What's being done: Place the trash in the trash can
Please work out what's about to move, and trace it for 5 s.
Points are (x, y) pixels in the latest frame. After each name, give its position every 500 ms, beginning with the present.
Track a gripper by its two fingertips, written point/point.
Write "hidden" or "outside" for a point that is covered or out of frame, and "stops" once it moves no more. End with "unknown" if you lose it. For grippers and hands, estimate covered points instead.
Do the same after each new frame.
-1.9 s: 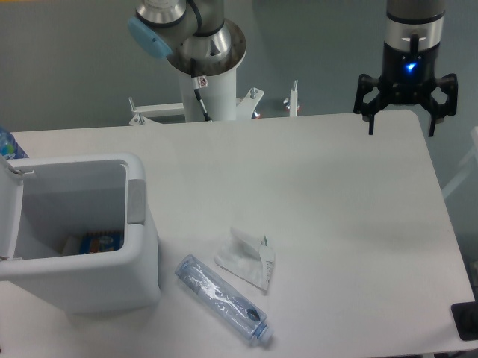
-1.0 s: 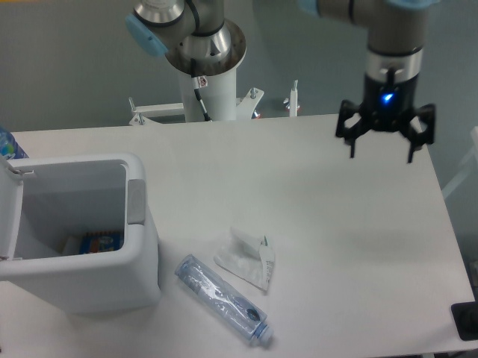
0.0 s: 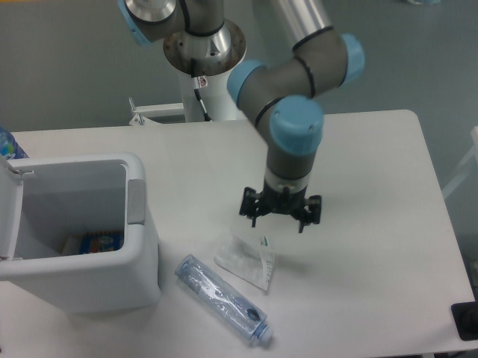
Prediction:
white plastic wrapper: (247, 259) (247, 259) (247, 259) (250, 258) (256, 256) (263, 256) (274, 259) (279, 255) (220, 243) (117, 227) (55, 211)
gripper: (298, 230)/(255, 225) (276, 238)/(236, 238) (275, 240)/(235, 244) (276, 236)/(245, 241) (270, 235)/(263, 237) (270, 237)/(270, 237) (286, 241)/(286, 241) (297, 236)/(297, 236) (268, 224)/(268, 224) (143, 214)/(143, 214) (83, 198)/(83, 198)

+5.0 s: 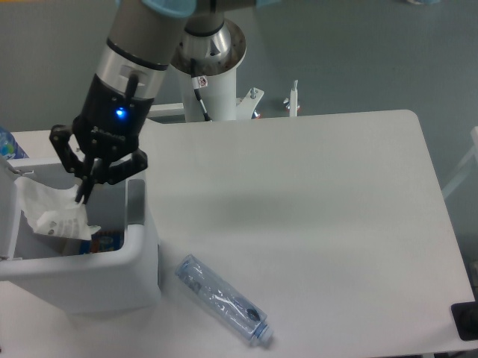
white plastic wrapper: (55, 211) (90, 227) (109, 238) (109, 243) stops
gripper: (83, 198)/(83, 198) (92, 204)/(60, 195) (124, 202)/(62, 186) (197, 218)/(138, 213) (235, 250)/(187, 257) (270, 274)/(228, 288) (288, 283)/(248, 300) (286, 289)/(246, 307) (271, 297)/(231, 313) (265, 296)/(228, 319) (254, 295)/(218, 317)

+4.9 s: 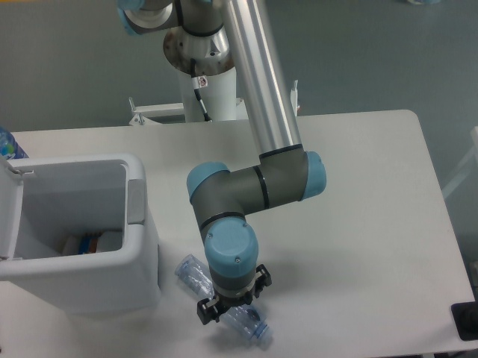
clear plastic bottle: (223, 300) (223, 300) (223, 300) (227, 301) (229, 302) (230, 302) (231, 301) (231, 300) (242, 317) (247, 322) (194, 298)
gripper: (255, 295)/(218, 318) (250, 290)/(214, 312) (246, 293)/(217, 312) (245, 294)/(219, 311) (245, 294)/(221, 310) (245, 294)/(222, 310) (244, 296)/(226, 308) (244, 294)/(225, 306) (261, 322)/(238, 336) (277, 325)/(245, 335) (219, 292)/(183, 295)

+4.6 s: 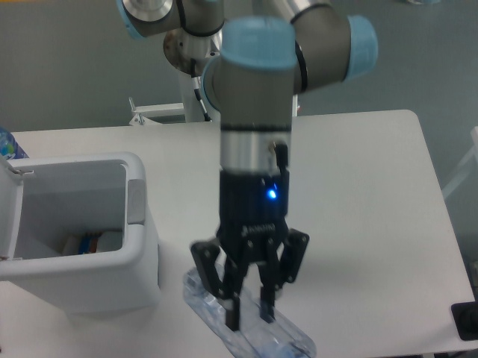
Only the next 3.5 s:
clear plastic bottle: (248, 322) (179, 291) (109, 261) (56, 248) (44, 236) (66, 227) stops
gripper: (272, 319)/(238, 327) (208, 284)/(172, 286) (128, 256)/(92, 253) (68, 247)/(33, 240) (65, 235)/(27, 225) (98, 235)/(30, 217) (160, 223)/(86, 211) (261, 206)/(193, 210)

